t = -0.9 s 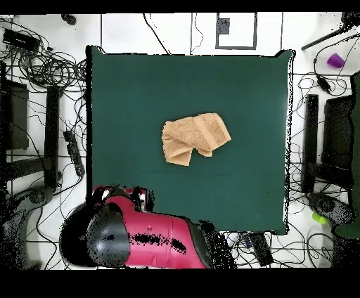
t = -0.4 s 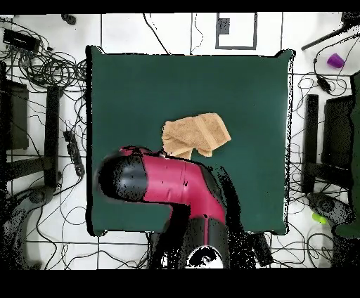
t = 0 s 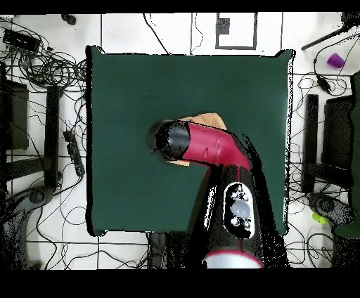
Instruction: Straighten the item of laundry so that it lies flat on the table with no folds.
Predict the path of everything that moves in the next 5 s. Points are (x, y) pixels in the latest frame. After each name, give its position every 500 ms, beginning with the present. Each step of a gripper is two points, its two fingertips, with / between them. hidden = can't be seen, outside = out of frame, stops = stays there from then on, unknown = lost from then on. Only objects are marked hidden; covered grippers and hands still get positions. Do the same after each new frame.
tan towel: (194, 137) (194, 135) (195, 131) (195, 130) (195, 130) (195, 129) (195, 128) (194, 129) (190, 132) (185, 134) (179, 135)
gripper: (175, 133)/(186, 136) (185, 118)/(195, 122) (187, 110)/(197, 114) (186, 111)/(196, 114) (186, 111)/(196, 114) (193, 111)/(193, 111) (193, 110)/(193, 110) (192, 110)/(192, 110) (185, 115)/(185, 115) (184, 120)/(184, 120) (181, 127)/(181, 127)

